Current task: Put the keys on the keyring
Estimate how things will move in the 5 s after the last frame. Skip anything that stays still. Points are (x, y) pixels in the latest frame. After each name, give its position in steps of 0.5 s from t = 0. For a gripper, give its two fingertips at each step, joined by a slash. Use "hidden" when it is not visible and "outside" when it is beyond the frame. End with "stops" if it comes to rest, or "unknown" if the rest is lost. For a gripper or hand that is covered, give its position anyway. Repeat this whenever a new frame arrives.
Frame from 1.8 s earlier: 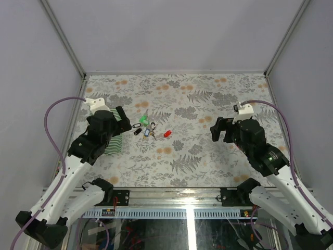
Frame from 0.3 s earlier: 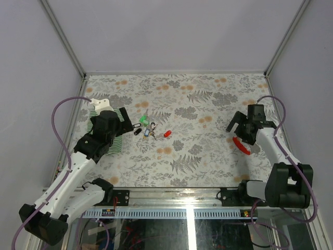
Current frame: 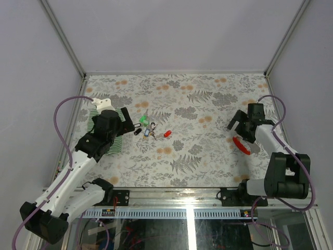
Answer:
metal keyring holder with red handle: (246, 144) (246, 144) (246, 144) (244, 143) (223, 137) (219, 136) (219, 136) (219, 136) (214, 137) (209, 139) (203, 141)
robot's right gripper: (229, 130)/(243, 139) (228, 130)/(242, 139) (225, 129)/(239, 138) (222, 127)/(235, 136) (202, 127)/(215, 134) (205, 127)/(220, 129) (207, 135)/(223, 136) (207, 137)/(223, 138) (206, 139)/(222, 140) (194, 143)/(209, 143) (188, 143)/(203, 141)

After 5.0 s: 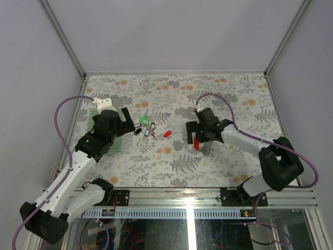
metal keyring holder with red handle: (202, 141) (202, 141) (202, 141) (202, 141) (202, 141) (202, 141) (202, 141) (202, 141) (202, 141) (200, 138) (187, 127)
robot's left gripper: (114, 126)/(132, 121) (114, 126)/(132, 121) (114, 126)/(132, 121) (114, 126)/(132, 122) (114, 126)/(132, 122) (114, 126)/(133, 122) (114, 126)/(133, 122) (114, 126)/(133, 122) (114, 126)/(133, 122) (119, 120)/(137, 116) (136, 113)/(152, 116)
robot's right gripper: (189, 142)/(204, 139) (201, 122)/(215, 122) (207, 124)/(217, 126) (206, 127)/(215, 126) (204, 129)/(212, 126) (204, 130)/(210, 127) (205, 130)/(210, 128) (205, 130)/(209, 128) (208, 128)/(208, 128) (205, 122)/(205, 122) (192, 118)/(192, 118)

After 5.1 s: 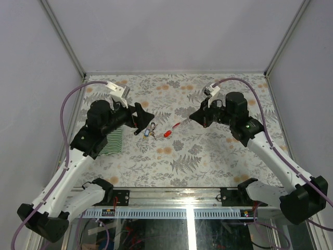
metal keyring holder with red handle: (181, 123) (180, 122) (188, 124) (188, 127) (190, 130) (191, 132) (189, 134) (188, 136) (188, 137) (191, 137) (192, 136)
robot's left gripper: (139, 109)/(154, 115) (157, 103)/(165, 117) (172, 111)/(174, 121) (184, 117)/(185, 124) (187, 118)/(187, 123) (189, 119)/(189, 123) (187, 117)/(188, 122) (184, 114)/(185, 120) (187, 116)/(188, 120) stops

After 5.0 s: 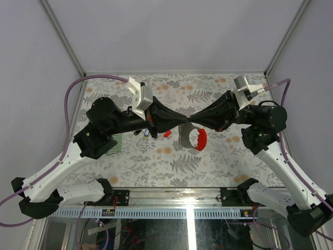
metal keyring holder with red handle: (193, 136) (188, 139) (175, 144) (173, 144) (173, 143) (173, 144) (174, 145) (172, 147) (168, 149) (169, 147) (170, 142)
robot's left gripper: (188, 118)/(188, 118) (184, 123)/(184, 123) (171, 132)/(171, 132) (171, 139)/(171, 139) (173, 137)/(173, 137) (173, 135)/(173, 135) (174, 136)/(174, 136) (165, 134)/(166, 141) (156, 127)/(159, 135) (161, 136)/(163, 142) (161, 126)/(164, 134)
robot's right gripper: (189, 118)/(189, 118) (194, 124)/(194, 117) (202, 124)/(203, 117) (197, 133)/(198, 125) (181, 141)/(182, 134) (176, 137)/(176, 131) (174, 136)/(174, 135) (174, 140)/(174, 140) (169, 141)/(169, 141) (173, 131)/(173, 131) (175, 126)/(175, 126)

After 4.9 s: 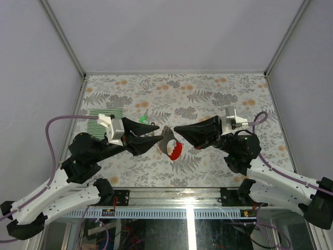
metal keyring holder with red handle: (170, 144) (173, 134) (177, 124) (180, 119) (179, 117) (179, 116) (180, 119) (180, 122) (177, 124) (176, 125) (175, 125)
robot's left gripper: (162, 129)/(165, 136) (159, 113)/(166, 120) (167, 114)/(178, 123) (182, 122)/(193, 131) (179, 117)/(182, 119) (175, 117)/(176, 117) (177, 121)/(178, 121) (177, 125)/(178, 126) (174, 129)/(174, 129) stops
robot's right gripper: (175, 127)/(175, 127) (178, 105)/(178, 105) (181, 103)/(181, 103) (182, 104)/(182, 104) (184, 104)/(184, 104) (185, 106)/(185, 106) (188, 110)/(188, 110) (192, 114)/(192, 114) (189, 118)/(189, 118) (188, 120)/(188, 120) (187, 122)/(187, 122)

